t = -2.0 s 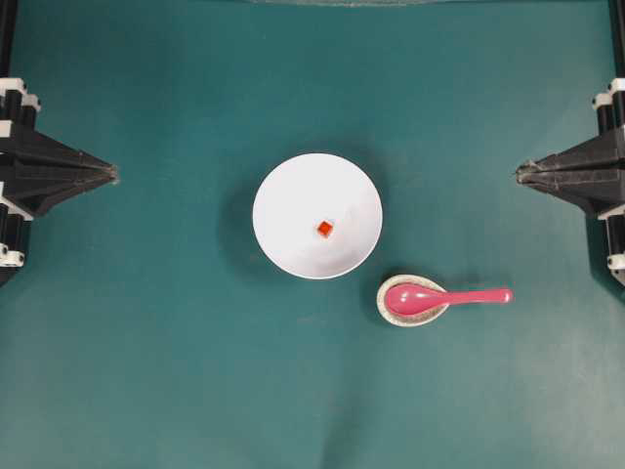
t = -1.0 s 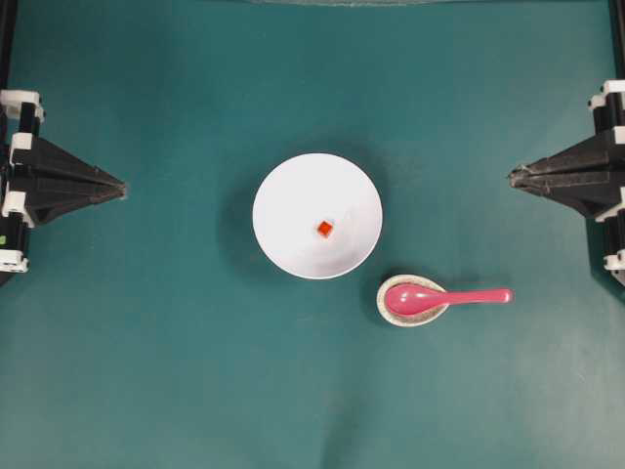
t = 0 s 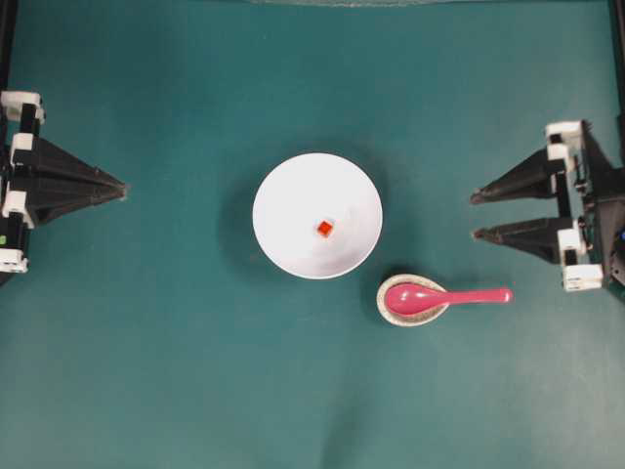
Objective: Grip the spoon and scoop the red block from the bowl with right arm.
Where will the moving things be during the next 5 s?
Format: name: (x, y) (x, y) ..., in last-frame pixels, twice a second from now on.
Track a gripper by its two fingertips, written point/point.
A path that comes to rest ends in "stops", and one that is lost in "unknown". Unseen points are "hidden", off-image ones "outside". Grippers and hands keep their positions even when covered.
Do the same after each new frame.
pink spoon: (441, 298) (441, 298) (441, 298) (441, 298) (441, 298) (441, 298) (441, 298) (441, 298) (439, 294) (434, 277) (422, 243)
robot's right gripper: (480, 249)/(475, 189) (471, 289)/(465, 235) (470, 304)/(468, 253) (466, 318)/(466, 268) (471, 319)/(470, 268) (471, 320)/(469, 269) (470, 315)/(468, 275) (469, 313)/(467, 276) (468, 312)/(467, 278) (475, 312)/(472, 277) (456, 255)/(457, 221)

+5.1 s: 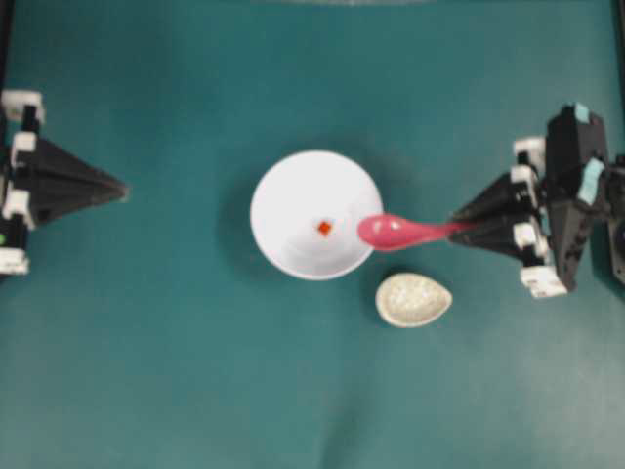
pink spoon: (418, 231) (402, 219) (385, 208) (374, 203) (375, 215) (370, 220) (364, 223) (355, 223) (335, 216) (311, 207) (316, 206)
small red block: (325, 229) (325, 229) (325, 229) (325, 229) (325, 229) (325, 229) (323, 227) (317, 224) (297, 216) (275, 208) (273, 209)
robot's right gripper: (453, 246)/(454, 211) (434, 205)/(436, 170) (403, 206)/(407, 174) (402, 203)/(413, 174) (390, 228)/(399, 198) (382, 223)/(391, 192) (379, 227)/(387, 195) (373, 227)/(381, 196) (344, 220)/(353, 189) (321, 211)/(331, 180) (319, 207)/(329, 176)

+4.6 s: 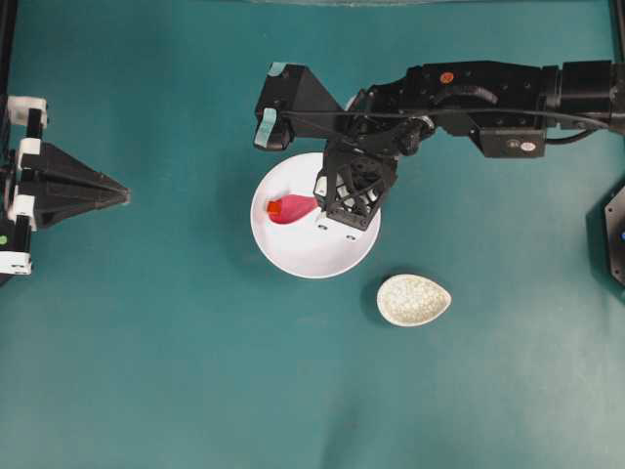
pink spoon: (308, 205) (319, 206) (330, 210) (349, 215) (361, 221) (359, 227) (353, 228) (319, 214) (313, 200) (311, 194) (320, 194)
small red block: (274, 207) (272, 210) (280, 216) (306, 221) (324, 224) (325, 224) (323, 223) (291, 204) (280, 195) (275, 193) (280, 193)
robot's right gripper: (318, 208)/(327, 177) (325, 206)/(335, 175) (335, 213)/(344, 181) (352, 218)/(363, 188) (381, 227)/(393, 195) (378, 232)/(390, 201) (370, 233)/(381, 202) (335, 218)/(346, 187) (326, 201)/(338, 171) (322, 198)/(333, 168) (331, 203)/(343, 173)

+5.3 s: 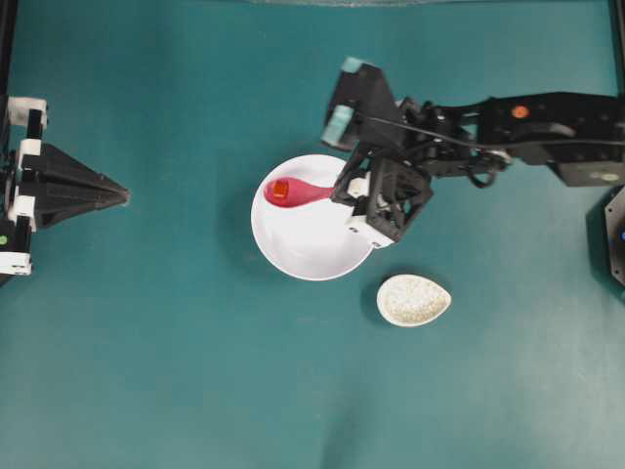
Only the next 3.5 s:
pink spoon: (321, 193) (345, 205) (350, 212) (348, 204) (354, 195) stops
small red block: (280, 190) (311, 202) (315, 210) (310, 202) (314, 193) (316, 190) stops
robot's right gripper: (332, 204)/(343, 174) (365, 221)/(373, 190) (371, 227)/(378, 196) (372, 221)/(379, 187) (387, 210)/(392, 174) stops

